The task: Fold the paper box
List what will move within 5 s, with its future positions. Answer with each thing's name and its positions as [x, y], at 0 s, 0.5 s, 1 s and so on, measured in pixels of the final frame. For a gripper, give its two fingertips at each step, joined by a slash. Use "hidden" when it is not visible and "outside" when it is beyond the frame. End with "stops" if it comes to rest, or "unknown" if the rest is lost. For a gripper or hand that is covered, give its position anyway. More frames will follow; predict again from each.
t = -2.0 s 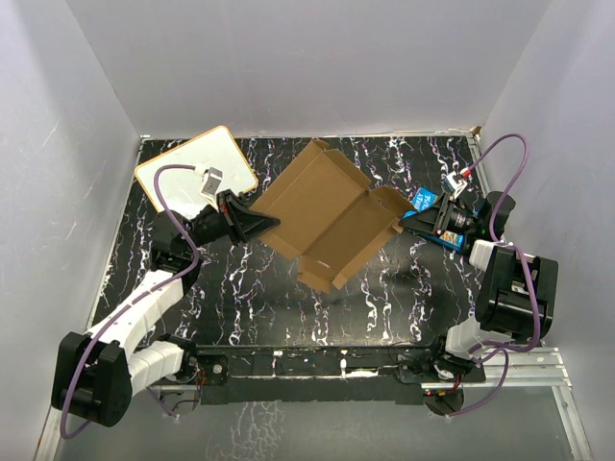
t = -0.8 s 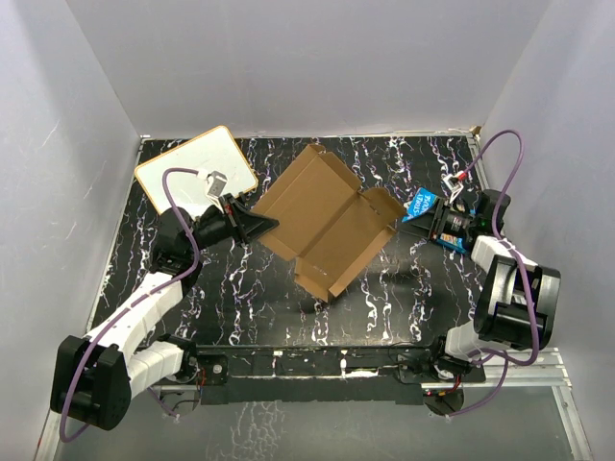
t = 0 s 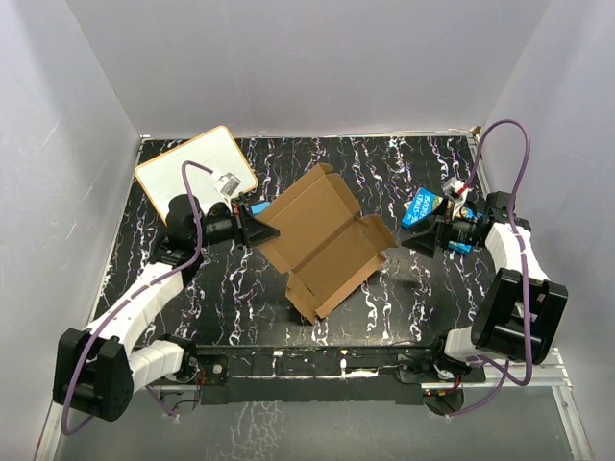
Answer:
brown cardboard box: [325, 240] [325, 239] [324, 229] [330, 202] [342, 199] [344, 196] [342, 188] [341, 186] [347, 188] [353, 192] [353, 199]
robot's left gripper: [279, 230]/[280, 231] [281, 227]/[282, 227] [283, 219]/[284, 219] [290, 199]/[290, 199] [309, 202]/[309, 202] [313, 201]/[313, 201] [320, 198]/[320, 198] [321, 200]/[322, 199] [323, 200]/[323, 199] [327, 206]/[327, 206] [327, 214]/[327, 213]
robot's right gripper: [402, 240]/[409, 226] [399, 245]/[403, 227] [372, 251]/[373, 241] [356, 212]/[361, 212] [352, 194]/[356, 200] [352, 195]/[358, 203] [352, 193]/[357, 201] [355, 192]/[355, 193] [359, 193]/[360, 198] [377, 184]/[378, 191] [377, 189]/[377, 191]

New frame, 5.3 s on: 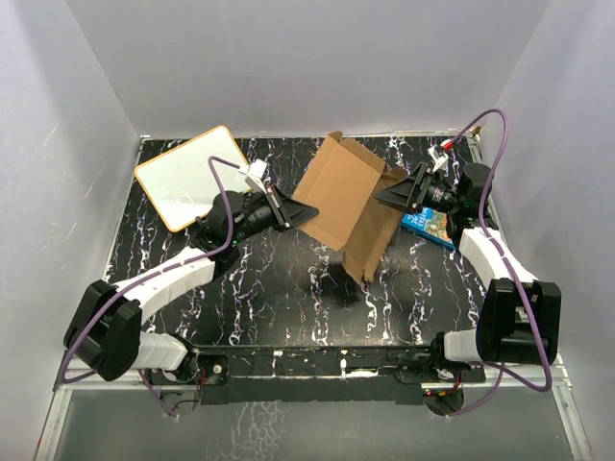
brown cardboard box: [353, 203] [316, 187] [327, 214] [334, 223] [334, 222] [334, 224] [333, 229] [334, 235] [338, 243] stops
robot's left gripper: [317, 208]/[317, 208] [290, 201]/[291, 200] [294, 218]/[294, 218] [295, 222]/[295, 222] [295, 222]/[296, 222] [296, 221]/[296, 221] [292, 223]/[293, 223] [285, 221]/[286, 221] [291, 228]/[292, 228] [293, 229]/[294, 229] [302, 224]/[303, 225]
robot's right gripper: [375, 193]/[379, 198] [383, 218]/[394, 202] [390, 222]/[403, 197] [389, 231]/[399, 205] [390, 223]/[398, 202] [393, 215]/[395, 209] [398, 218]/[399, 216] [396, 236]/[397, 234] [394, 241]/[395, 240] stops

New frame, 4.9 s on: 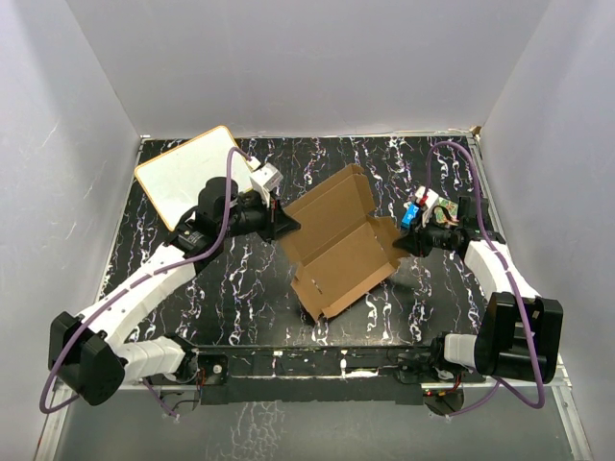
robot's left gripper: [300, 224]/[301, 225] [308, 225]/[308, 225] [309, 224]/[310, 224] [308, 224]/[308, 225] [308, 221]/[309, 221] [313, 215]/[314, 216] [316, 220]/[317, 221] [315, 222]/[316, 223] [313, 224]/[314, 224] [313, 225]/[314, 225] [317, 209]/[317, 210]
robot's right gripper: [393, 243]/[394, 241] [389, 242]/[390, 241] [384, 246]/[387, 243] [386, 247]/[390, 241] [387, 244]/[388, 243] [388, 228]/[389, 227] [387, 235]/[389, 233] [387, 241]/[390, 237] [391, 240]/[395, 234] [392, 238]/[393, 236] [391, 210]/[391, 208]

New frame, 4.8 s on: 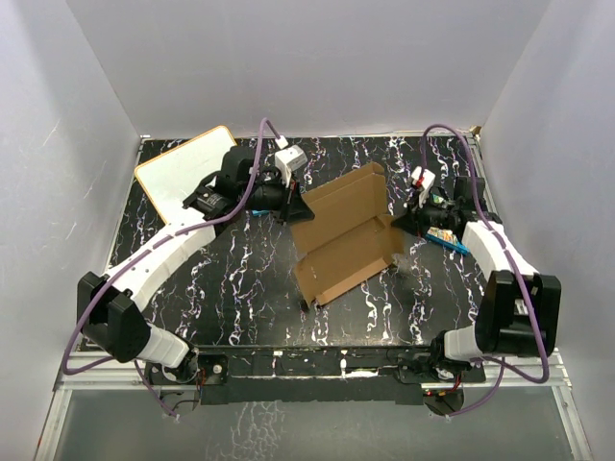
brown cardboard box: [346, 234] [343, 230] [342, 233] [341, 235] [339, 236] [338, 238] [342, 249] [342, 250] [341, 246] [329, 228] [320, 215]
robot's left gripper: [315, 215]/[316, 216] [319, 216]/[319, 217] [315, 222]/[316, 223] [312, 222]/[312, 223] [311, 223]/[312, 224] [311, 224]/[311, 224] [310, 227]/[310, 228] [309, 226]/[310, 227] [309, 222]/[310, 223] [302, 192]/[302, 193] [297, 208]/[298, 209]
robot's right gripper: [391, 222]/[392, 221] [387, 220]/[388, 219] [386, 224]/[387, 222] [385, 230]/[386, 228] [381, 239]/[382, 235] [378, 245]/[382, 236] [396, 248]/[400, 235] [393, 249]/[403, 232] [389, 232]/[391, 230] [377, 196]/[378, 195] [369, 207]/[371, 206]

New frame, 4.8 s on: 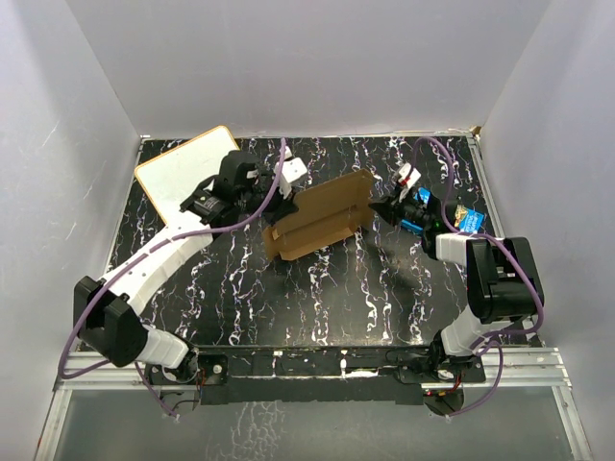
robot's right gripper: [369, 203]/[370, 202] [369, 211]/[370, 210] [368, 217]/[371, 213] [383, 197]/[386, 193] [368, 205]/[370, 202] [363, 221]/[366, 211] [356, 224]/[358, 212] [352, 222]/[354, 210] [347, 222]/[350, 209] stops

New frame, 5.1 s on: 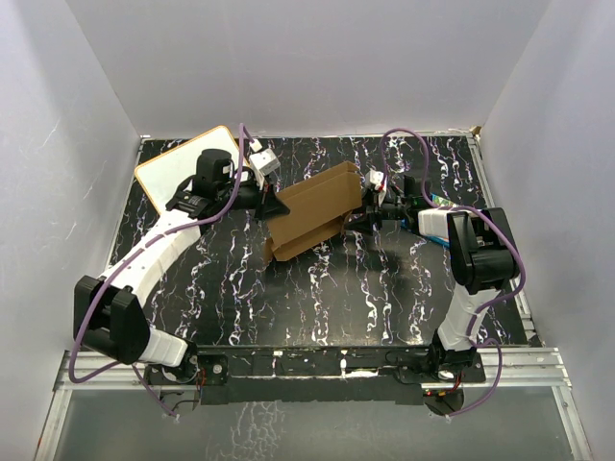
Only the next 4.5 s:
brown cardboard box: [313, 211] [312, 212] [313, 211] [320, 217] [332, 235] [342, 247] [346, 251] [347, 253] stops
robot's left gripper: [290, 210]/[291, 211] [290, 210]/[291, 211] [289, 208]/[290, 209] [287, 204]/[292, 208] [274, 211]/[290, 215] [271, 224]/[288, 221] [280, 231]/[295, 224] [300, 235]/[303, 233] stops
robot's right gripper: [343, 225]/[345, 211] [342, 220]/[344, 211] [345, 214]/[346, 212] [353, 215]/[354, 213] [368, 230]/[370, 228] [385, 244]/[387, 242] [385, 243]/[387, 242] [385, 244]/[387, 242] [384, 252]/[387, 249] [385, 255]/[389, 251]

